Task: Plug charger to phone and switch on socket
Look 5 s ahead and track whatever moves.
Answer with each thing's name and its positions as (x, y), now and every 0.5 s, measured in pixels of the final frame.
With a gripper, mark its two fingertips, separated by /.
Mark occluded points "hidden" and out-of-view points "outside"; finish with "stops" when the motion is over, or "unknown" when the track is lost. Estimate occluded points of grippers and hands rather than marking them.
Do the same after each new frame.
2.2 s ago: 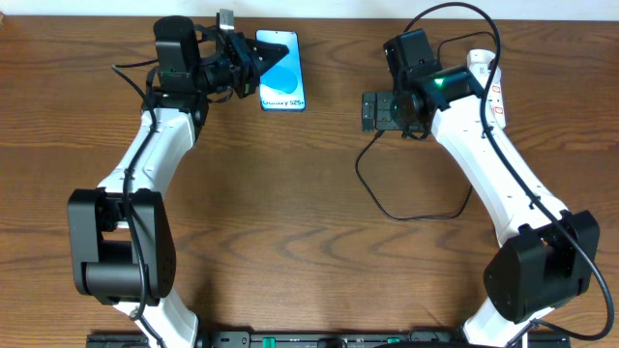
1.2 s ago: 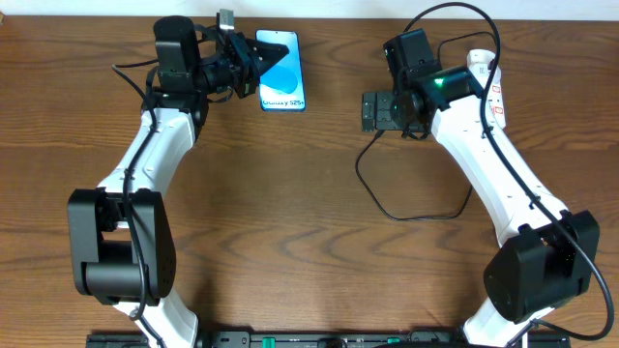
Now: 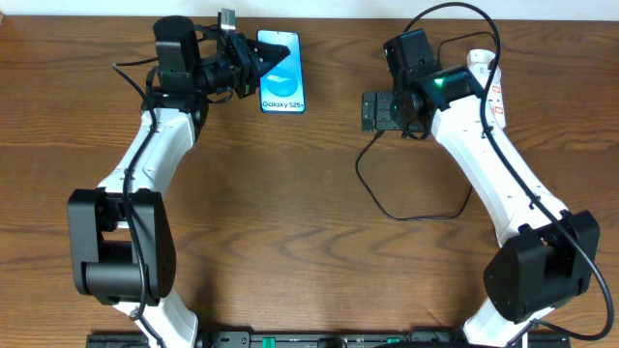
blue Galaxy smartphone: (280, 72) (278, 66) (277, 63) (272, 59) (270, 65) (271, 66) (272, 67) (273, 70) (275, 75) (277, 79) (274, 82)
robot's left gripper: (286, 51)/(286, 50) (280, 46)/(280, 45) (278, 44)/(278, 43) (266, 37)/(266, 35) (263, 52)/(263, 50) (264, 52)/(264, 51) (265, 53)/(265, 51) (265, 55)/(265, 53) (269, 56)/(269, 55) (281, 63)/(281, 61) (275, 65)/(275, 63)
robot's right gripper: (368, 117)/(417, 118) (368, 117)/(417, 118) (367, 117)/(416, 118) (361, 107)/(392, 113) (362, 131)/(377, 136) (368, 133)/(382, 137) (370, 137)/(384, 141) (375, 138)/(380, 139) (363, 141)/(363, 141) (354, 142)/(354, 142) (332, 147)/(332, 147)

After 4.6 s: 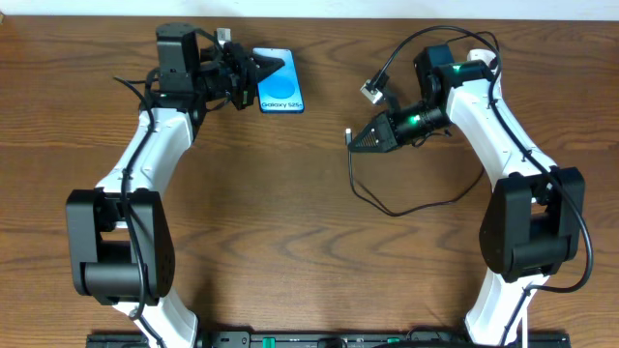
blue Galaxy smartphone: (278, 80) (273, 83) (270, 85) (270, 86) (270, 86) (270, 86) (270, 86) (270, 87) (271, 88) (268, 84) (262, 82)
black charger cable: (471, 188) (469, 193) (469, 197) (471, 197) (471, 197) (470, 198) (469, 200) (461, 195) (452, 186) (435, 182) (419, 183)
robot's left gripper: (281, 64)/(281, 62) (275, 65)/(275, 64) (278, 67)/(278, 66) (278, 68)/(278, 67) (278, 68)/(278, 67) (278, 68)/(278, 67) (278, 68)/(279, 67) (279, 69)/(279, 67) (277, 72)/(278, 70) (272, 67)/(272, 66) (263, 65)/(264, 63)
robot's right gripper: (351, 147)/(351, 147) (335, 143)/(335, 143) (341, 156)/(344, 156) (342, 157)/(355, 157) (341, 154)/(357, 154) (349, 153)/(349, 153) (337, 170)/(337, 170) (331, 166)/(331, 166) (321, 153)/(321, 153) (304, 160)/(304, 160) (288, 156)/(288, 156)

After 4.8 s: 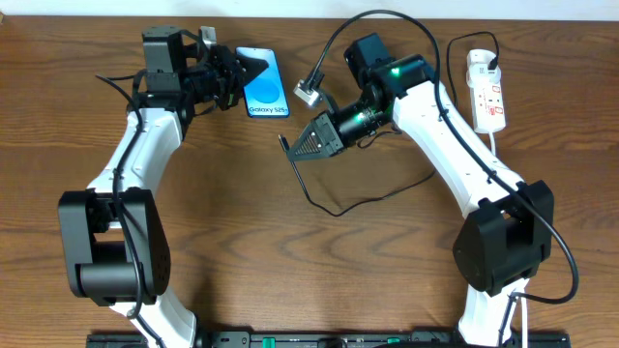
black charger cable: (420, 183) (417, 183) (415, 184) (414, 183) (414, 183) (414, 182) (411, 182) stops
robot's right gripper: (289, 156)/(289, 156) (283, 157)/(283, 157) (280, 149)/(280, 149) (279, 147)/(279, 147) (278, 147)/(278, 147) (278, 145)/(278, 145) (277, 145)/(277, 145) (273, 146)/(273, 146) stops

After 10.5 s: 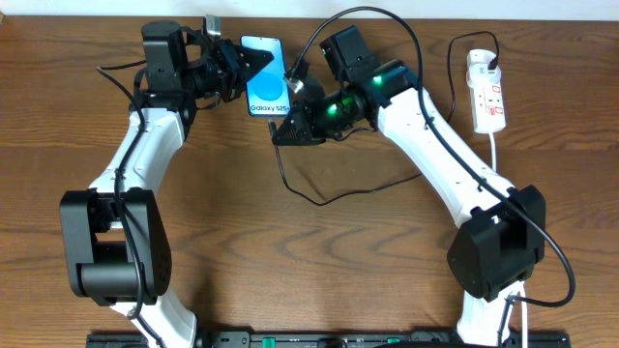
blue Galaxy smartphone: (265, 76) (265, 76) (265, 77) (266, 77) (264, 75) (264, 75) (264, 75) (264, 76) (266, 77) (230, 68) (211, 65)
robot's left gripper: (269, 56)/(270, 55) (269, 56)/(270, 55) (269, 56)/(270, 55) (270, 57)/(270, 56) (269, 56)/(269, 55) (269, 56)/(269, 55) (269, 56)/(269, 55) (269, 56)/(269, 55) (271, 58)/(272, 57) (229, 46)/(229, 45) (209, 43)/(210, 42)
robot's right gripper: (275, 141)/(275, 141) (276, 139)/(276, 139) (276, 139)/(276, 139) (275, 139)/(275, 139) (269, 137)/(269, 137) (269, 137)/(269, 137) (270, 137)/(270, 137) (271, 135)/(271, 135) (279, 123)/(279, 123) (299, 116)/(324, 114) (276, 105)/(304, 103)

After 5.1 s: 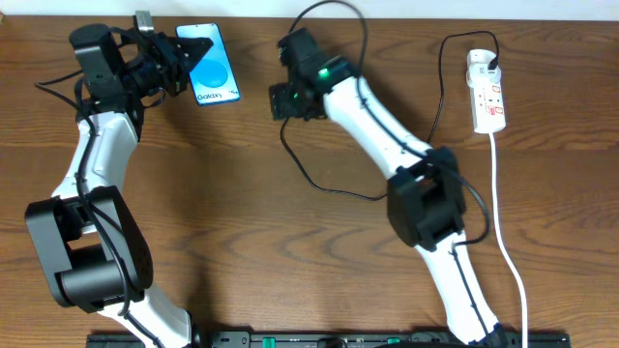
blue Galaxy smartphone: (208, 65) (209, 66) (210, 66) (212, 67) (216, 68) (220, 72) stops
black charger cable: (409, 179) (409, 179) (409, 179) (411, 178) (430, 181) (449, 192) (452, 194) (450, 193) (449, 192) (445, 189) (421, 179)
robot's left gripper: (209, 43)/(210, 42) (211, 45)/(211, 44) (211, 45)/(211, 44) (213, 46)/(213, 45) (219, 49)/(219, 48) (222, 52)/(222, 50) stops
robot's right gripper: (274, 109)/(302, 107) (269, 114)/(294, 109) (277, 114)/(302, 111) (291, 109)/(308, 109) (303, 116)/(303, 116) (304, 148)/(304, 148) (308, 148)/(308, 148) (294, 160)/(302, 157) (302, 159)/(302, 159) (291, 165)/(291, 165) (283, 136)/(283, 136)

